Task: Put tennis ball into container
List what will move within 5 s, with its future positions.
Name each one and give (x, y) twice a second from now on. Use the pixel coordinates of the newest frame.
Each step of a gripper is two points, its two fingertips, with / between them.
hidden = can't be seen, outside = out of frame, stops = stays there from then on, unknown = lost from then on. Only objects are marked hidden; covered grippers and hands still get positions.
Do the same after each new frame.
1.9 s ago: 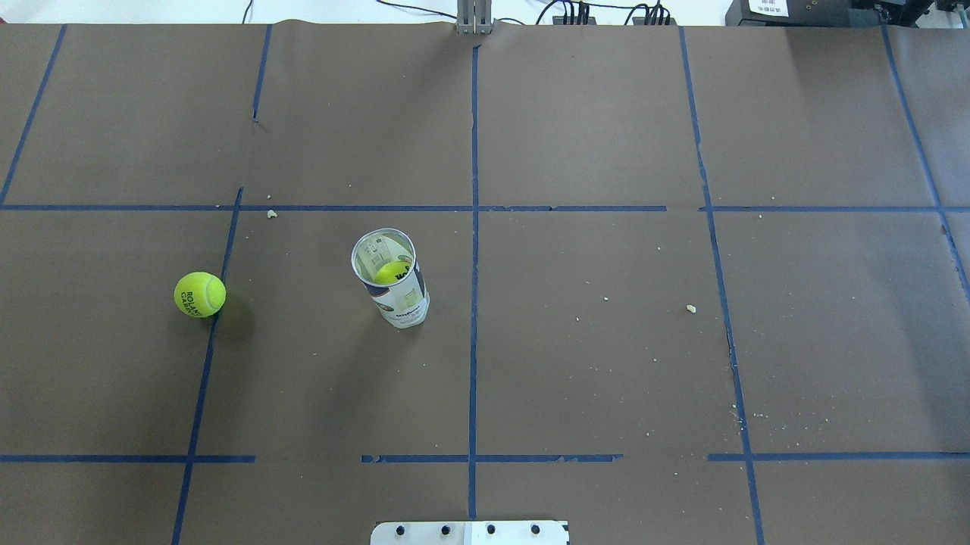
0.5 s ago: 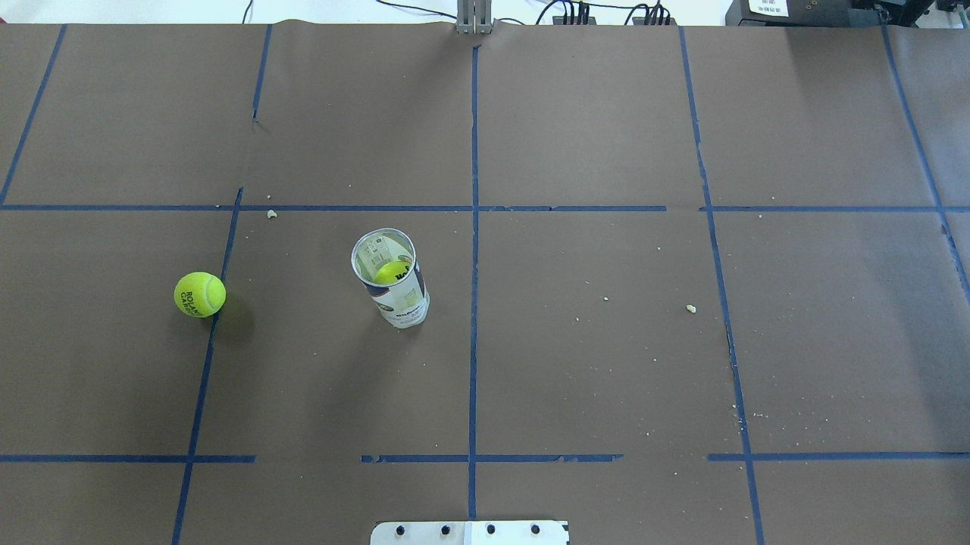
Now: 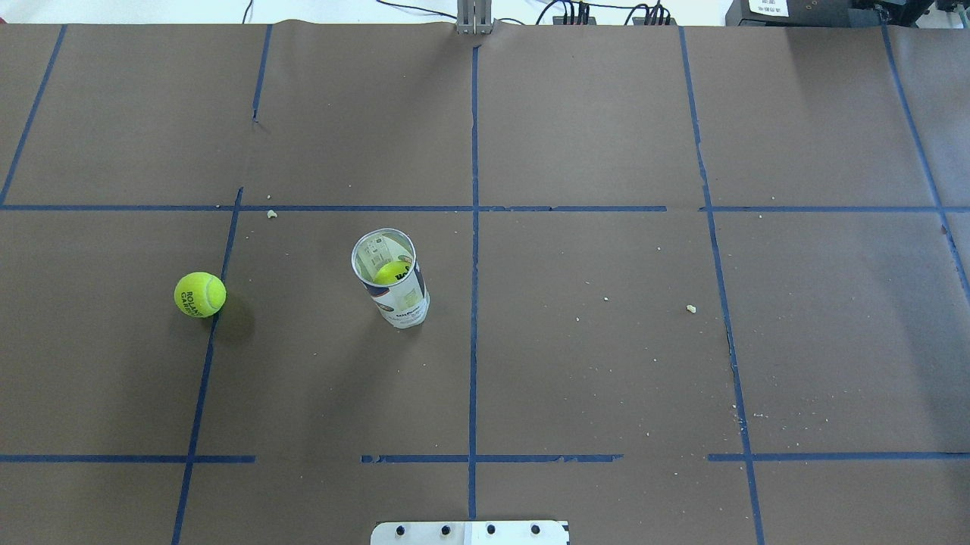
robot's left gripper: outside (6, 201)/(70, 199) (116, 252)/(178, 246) (151, 264)/(210, 259) (159, 274)/(217, 270) (164, 283)/(221, 280) (169, 289)/(225, 287) (171, 290)/(227, 288) (175, 289)/(230, 287) (178, 295)/(233, 293) (184, 297)/(232, 296)

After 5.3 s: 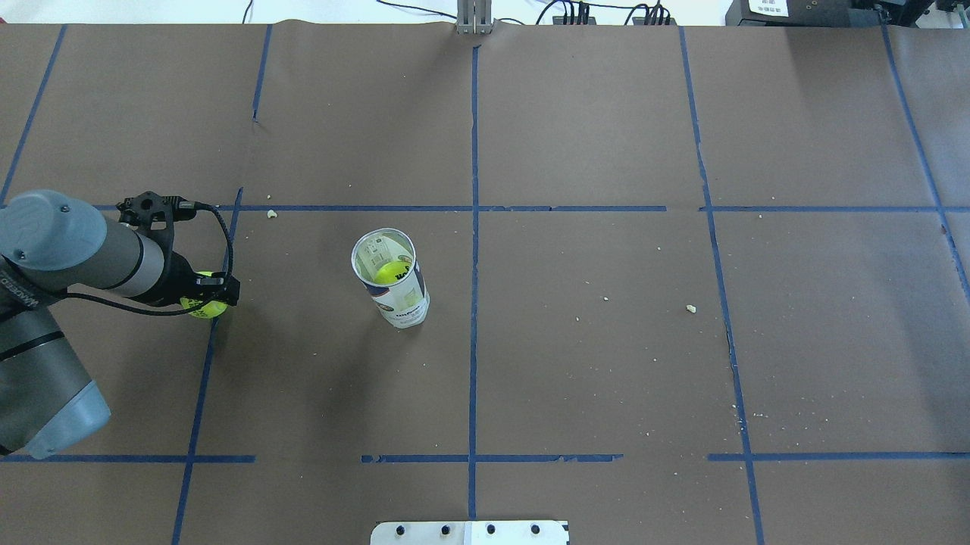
yellow tennis ball: (205, 294) (201, 259) (196, 225) (192, 191) (270, 218) (344, 244) (371, 244) (382, 247) (384, 261) stops
robot's left gripper: (193, 298)/(232, 297) (164, 274)/(206, 271) (124, 212)/(174, 204) (187, 207)/(240, 194) (285, 253)/(335, 236) (326, 259)/(376, 241) (359, 255)/(407, 236) (359, 254)/(407, 236) (346, 256)/(413, 230) (343, 256)/(412, 230) (263, 220)/(336, 209)

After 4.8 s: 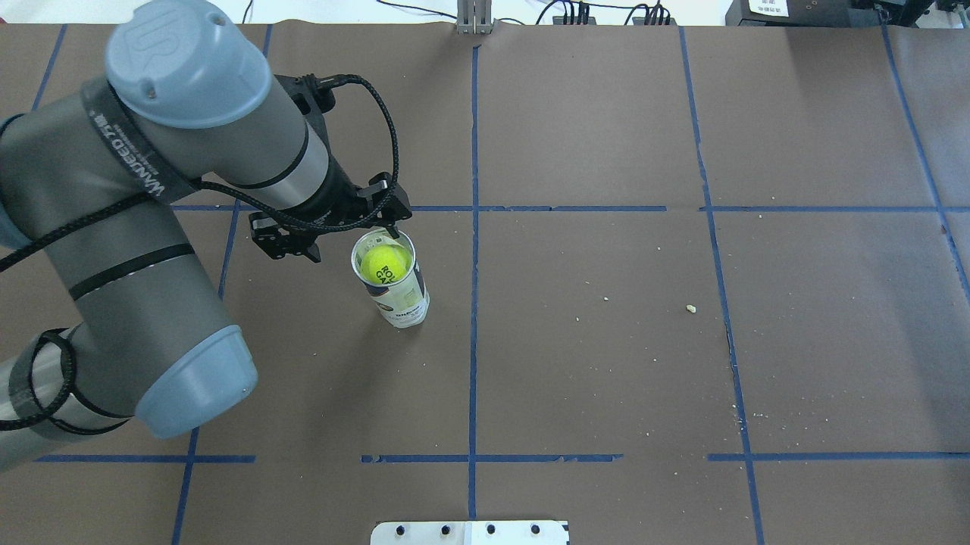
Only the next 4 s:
robot's left gripper: (317, 250)/(388, 230) (166, 175)/(240, 175) outside outside outside outside outside stops

